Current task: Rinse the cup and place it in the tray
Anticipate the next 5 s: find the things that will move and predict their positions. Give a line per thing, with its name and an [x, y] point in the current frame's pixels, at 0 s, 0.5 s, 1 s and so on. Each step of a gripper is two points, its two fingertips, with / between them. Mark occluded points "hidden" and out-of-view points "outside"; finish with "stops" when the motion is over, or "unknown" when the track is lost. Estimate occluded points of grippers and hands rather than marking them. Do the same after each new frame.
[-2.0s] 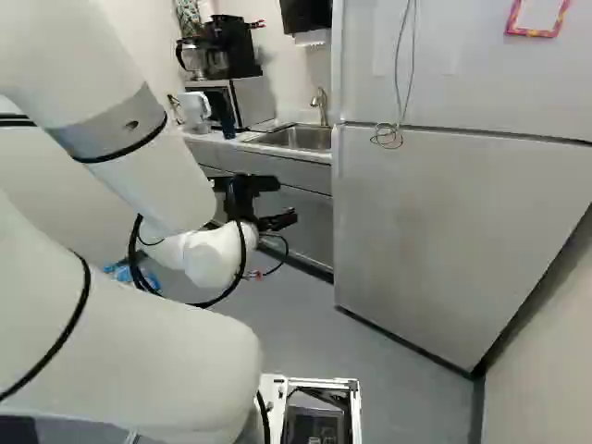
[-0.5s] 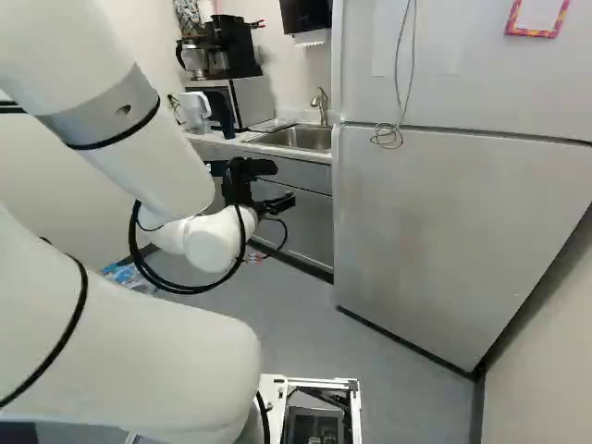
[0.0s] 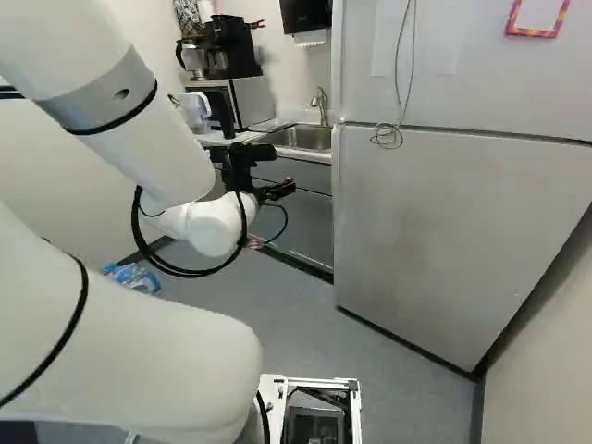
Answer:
black two-finger gripper: [291, 181]/[241, 180] [292, 173]/[242, 172] [292, 164]/[242, 163] [293, 157]/[242, 156] [293, 149]/[242, 148] [293, 142]/[242, 141] [293, 134]/[242, 133] [293, 126]/[242, 125] [293, 117]/[242, 117] [293, 107]/[242, 106] [293, 96]/[242, 95]

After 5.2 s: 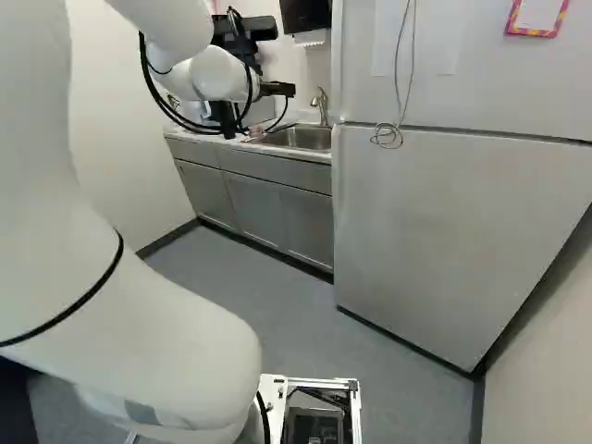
black two-finger gripper: [293, 92]/[241, 91] [293, 79]/[241, 78] stops

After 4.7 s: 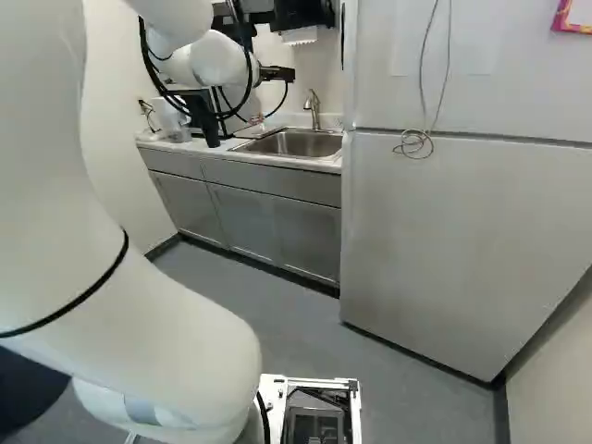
metal faucet handle: [314, 94] [318, 94] [323, 95] [325, 96] [327, 98] [329, 99] [332, 100] [336, 102] stops
black two-finger gripper: [293, 76]/[241, 75] [293, 76]/[241, 75] [293, 76]/[241, 75] [293, 76]/[241, 75] [293, 76]/[241, 75] [293, 76]/[241, 75] [293, 76]/[241, 75] [293, 76]/[241, 75] [293, 77]/[242, 76] [296, 83]/[246, 83] [302, 93]/[256, 94]

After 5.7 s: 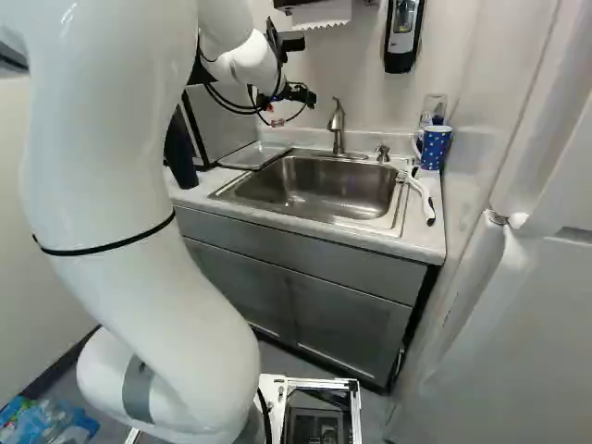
black two-finger gripper: [312, 106]/[270, 109] [317, 105]/[276, 109] [323, 105]/[281, 108] [328, 105]/[287, 108] [332, 105]/[291, 108] [335, 104]/[294, 107] [336, 102]/[296, 105] [338, 98]/[298, 100] [339, 93]/[300, 96] [335, 94]/[295, 97] [325, 95]/[283, 98]

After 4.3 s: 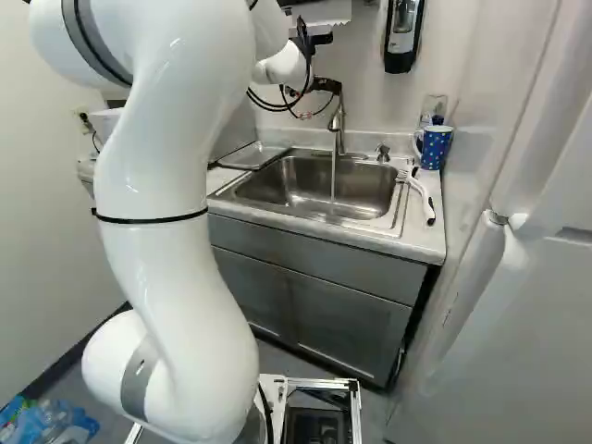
black two-finger gripper: [339, 93]/[300, 96] [329, 94]/[288, 97] [317, 99]/[275, 102] [307, 110]/[265, 112] [307, 122]/[263, 124] [309, 134]/[262, 136] [320, 143]/[269, 142] [333, 151]/[278, 146] [334, 153]/[279, 147] [321, 152]/[266, 148] [306, 152]/[251, 148]

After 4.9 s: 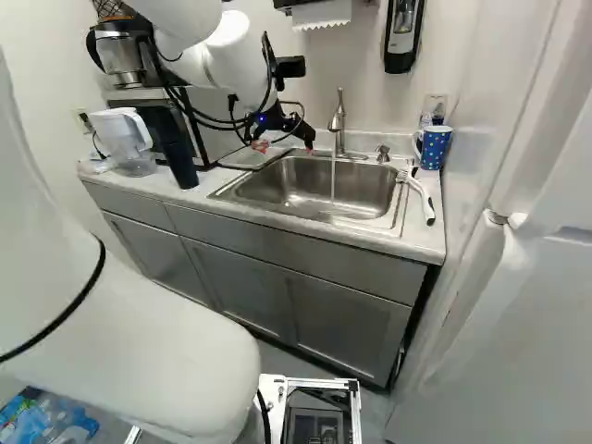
black two-finger gripper: [309, 152]/[254, 148] [293, 152]/[240, 150] [278, 151]/[225, 152] [261, 151]/[210, 153] [244, 151]/[193, 154] [229, 152]/[177, 157] [212, 152]/[160, 158] [204, 152]/[152, 158] [202, 155]/[152, 162] [199, 159]/[153, 166] [198, 160]/[154, 167]

